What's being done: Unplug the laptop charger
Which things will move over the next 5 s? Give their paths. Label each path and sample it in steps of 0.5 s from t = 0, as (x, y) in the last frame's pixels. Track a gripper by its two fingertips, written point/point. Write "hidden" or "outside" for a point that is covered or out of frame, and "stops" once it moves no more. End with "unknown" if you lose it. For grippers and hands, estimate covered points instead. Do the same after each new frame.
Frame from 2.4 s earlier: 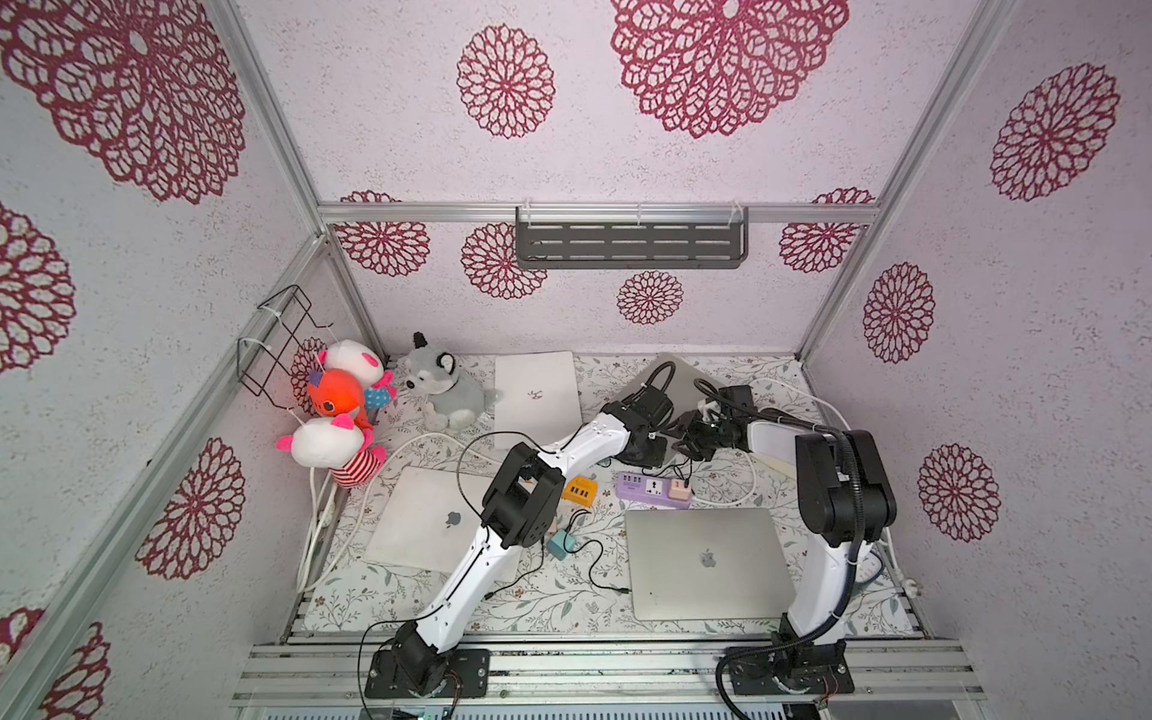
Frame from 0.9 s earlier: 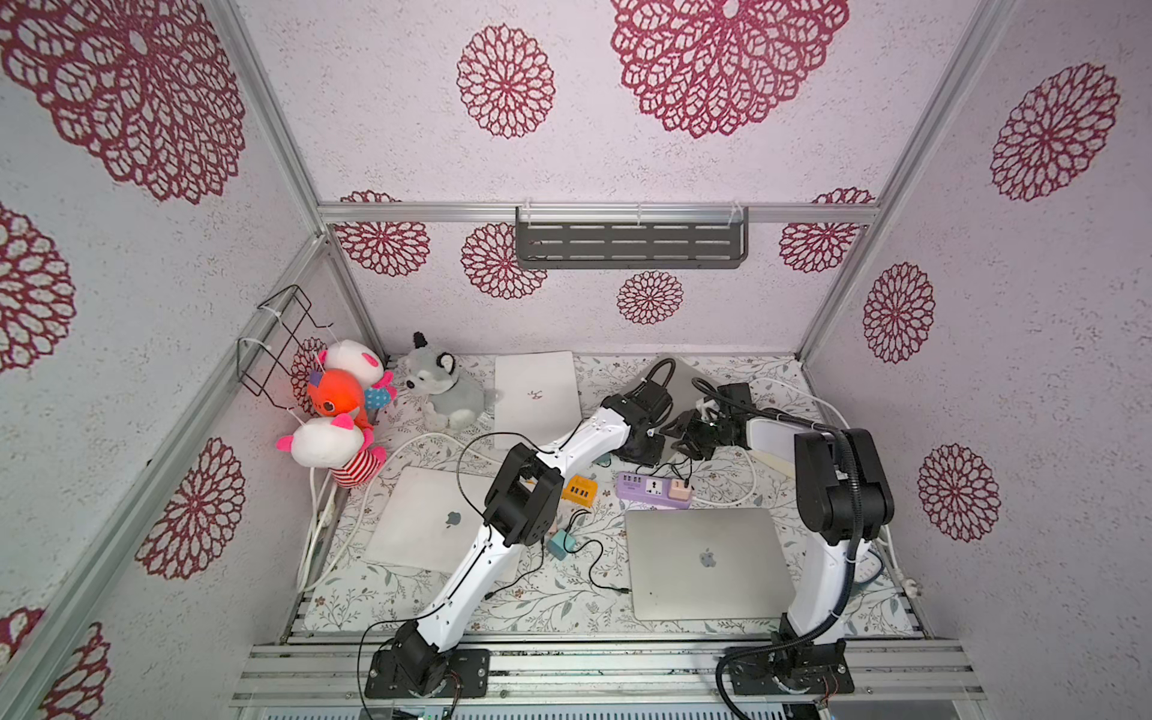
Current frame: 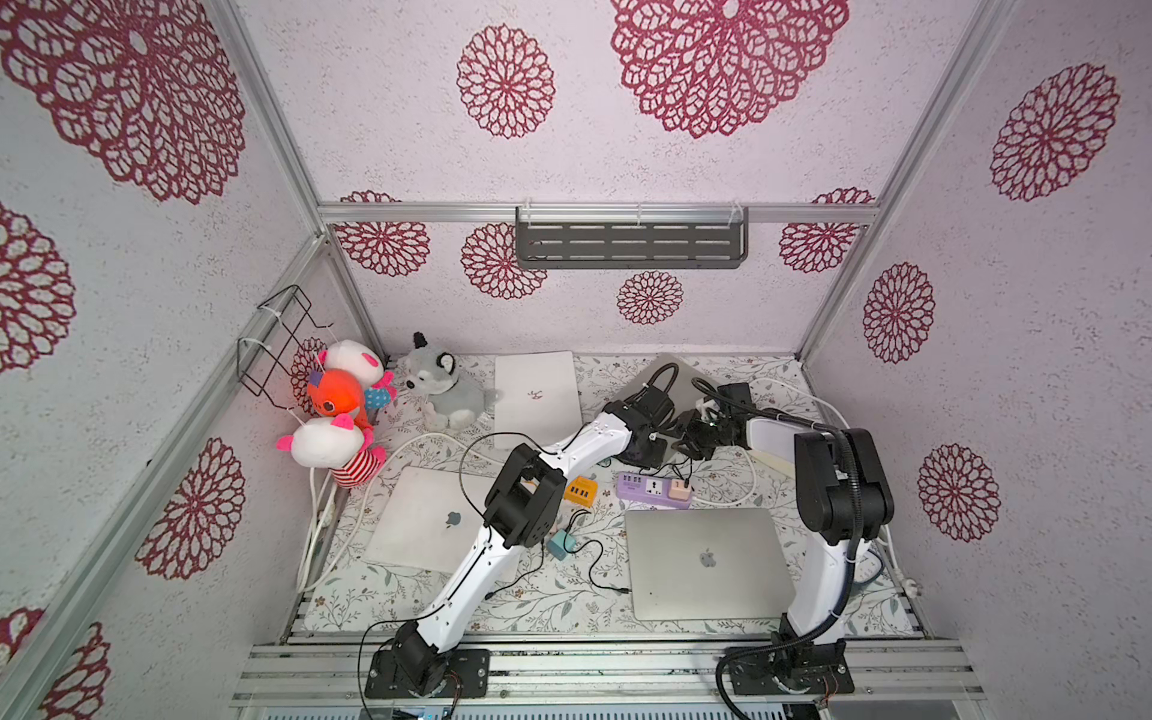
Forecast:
robot's left gripper: (645, 461)/(648, 462) (643, 462)/(647, 463) (643, 462)/(647, 462) (644, 464)/(647, 465) (642, 462)/(645, 462) (644, 464)/(647, 465) (636, 473)/(638, 474) (618, 462)/(637, 464) (611, 453)/(632, 452) (609, 478)/(629, 477) (620, 482)/(638, 481)
robot's right gripper: (662, 431)/(673, 445) (662, 431)/(673, 445) (662, 431)/(673, 445) (662, 431)/(673, 445) (662, 431)/(673, 445) (662, 431)/(673, 445) (662, 430)/(673, 445) (673, 433)/(687, 447) (688, 432)/(711, 441) (681, 478)/(711, 484) (673, 488)/(704, 494)

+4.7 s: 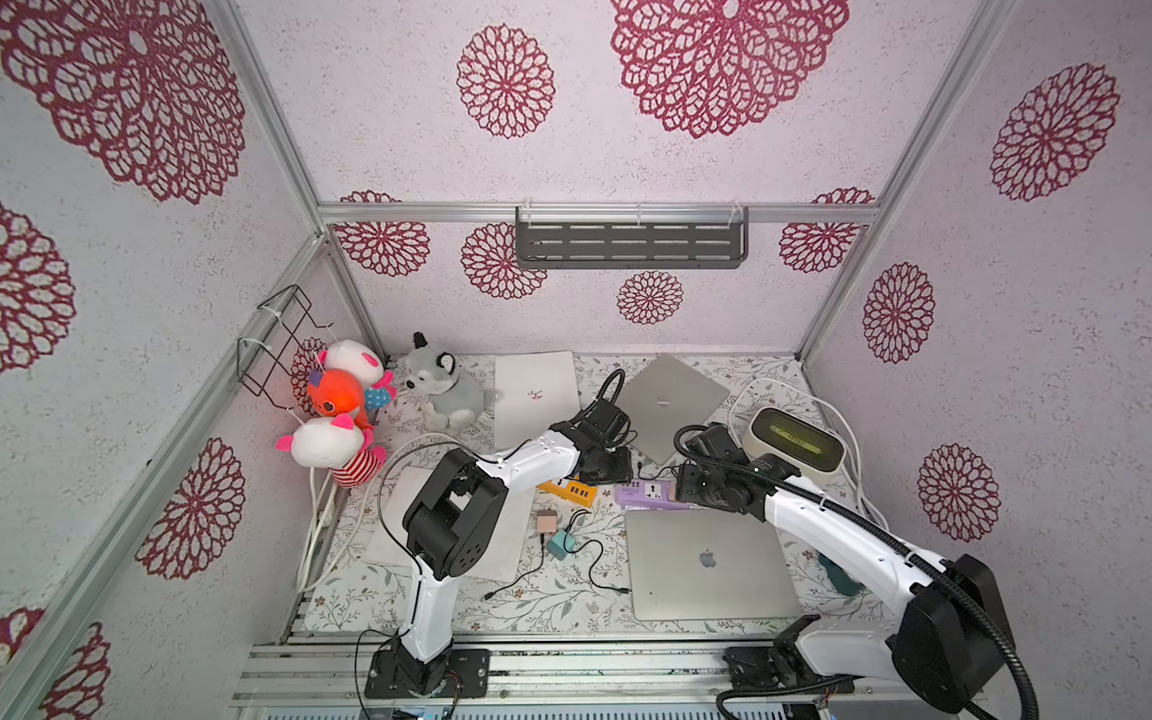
black charger cable: (662, 470) (661, 471) (661, 472) (661, 472) (661, 472) (661, 472) (661, 472) (667, 469) (681, 470) stops
robot's right gripper: (679, 485)/(710, 492) (671, 488)/(701, 494) (669, 489)/(696, 494) (671, 488)/(690, 491) (671, 487)/(690, 490) (671, 486)/(690, 488) (673, 484)/(691, 487) (682, 472)/(700, 476) (708, 467)/(727, 472) (709, 475)/(728, 478) (706, 480)/(724, 483)

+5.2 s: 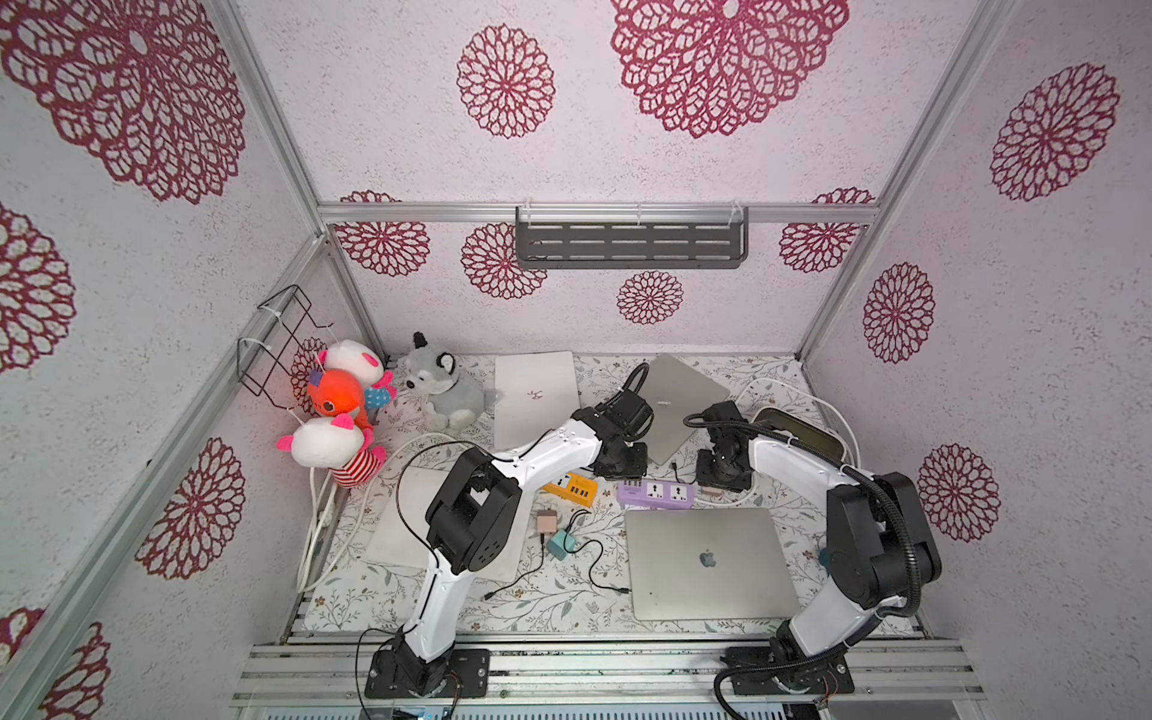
robot's left gripper: (627, 474)/(640, 474) (612, 468)/(625, 468) (606, 472)/(619, 471) (606, 472)/(619, 471) (605, 472)/(618, 471) (603, 470)/(616, 469) (600, 470)/(613, 470) (594, 466)/(608, 465) stops
robot's right gripper: (704, 480)/(723, 483) (701, 473)/(719, 476) (697, 470)/(714, 473) (699, 474)/(716, 477) (702, 475)/(719, 480) (704, 476)/(722, 481) (700, 473)/(725, 480) (702, 470)/(731, 479) (691, 452)/(716, 463) (686, 445)/(711, 457) (700, 464)/(727, 478)

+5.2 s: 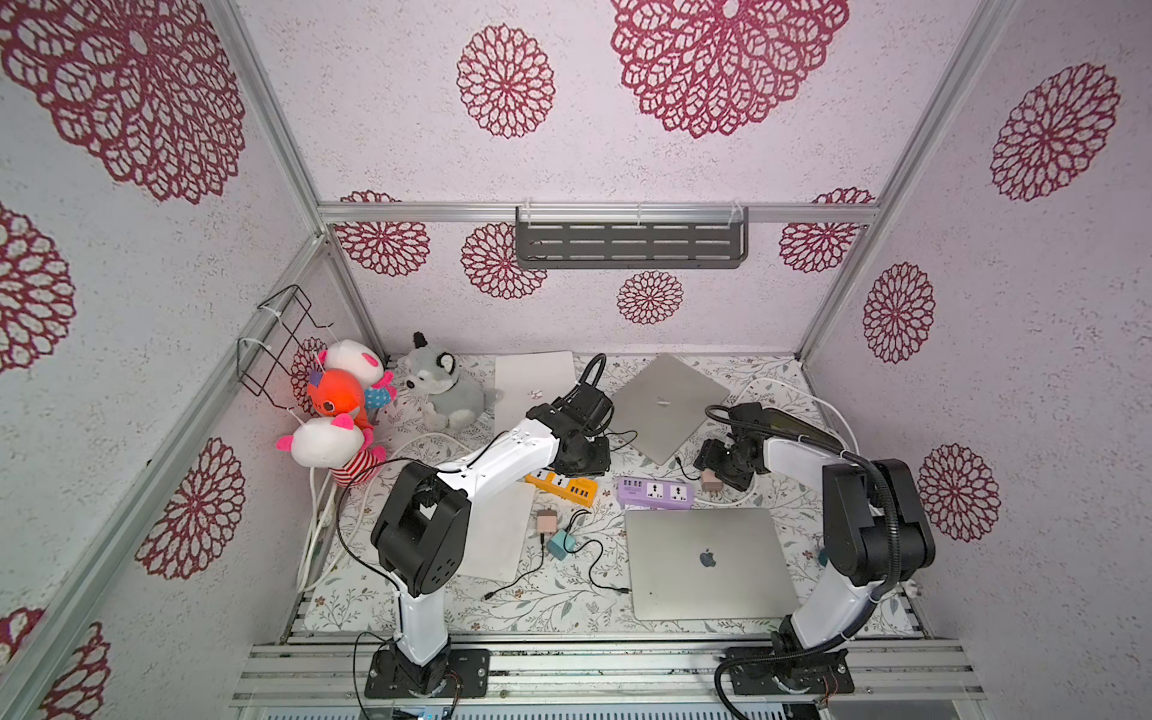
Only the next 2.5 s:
robot's left gripper: (588, 469)/(602, 468) (587, 469)/(600, 468) (525, 457)/(566, 446) (429, 453)/(474, 441) (405, 467)/(450, 457) (386, 451)/(430, 436)
robot's right gripper: (696, 464)/(723, 479) (684, 444)/(707, 456) (706, 435)/(744, 449) (746, 470)/(793, 482) (749, 468)/(796, 477) (753, 454)/(800, 465)

